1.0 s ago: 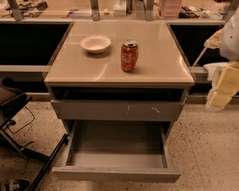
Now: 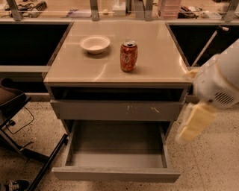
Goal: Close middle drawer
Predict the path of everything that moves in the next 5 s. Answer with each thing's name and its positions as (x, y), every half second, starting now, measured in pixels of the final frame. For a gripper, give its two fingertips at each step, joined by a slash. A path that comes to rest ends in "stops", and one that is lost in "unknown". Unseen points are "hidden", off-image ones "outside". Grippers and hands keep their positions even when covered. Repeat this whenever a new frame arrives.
gray wooden drawer: (117, 149) (117, 149) (117, 149) (117, 149) (117, 149) (117, 149) (117, 149) (117, 145) (117, 137) (117, 130) (117, 124)
robot gripper: (179, 141)/(185, 76) (151, 169)/(161, 109) (135, 190)/(147, 140) (136, 190)/(148, 147) (136, 190)/(149, 160) (134, 190)/(147, 174) (129, 190)/(142, 178) (125, 190)/(140, 176) (123, 190)/(140, 165) (124, 183)/(141, 153) (121, 176)/(139, 147)

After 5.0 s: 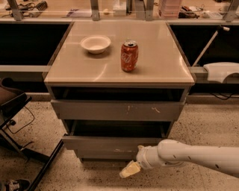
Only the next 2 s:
gray wooden drawer: (117, 124) (117, 122) (117, 119) stops
robot gripper: (121, 176)/(139, 147) (119, 172)/(137, 144) (112, 165)/(129, 139) (111, 164)/(128, 138) (105, 161)/(121, 135)

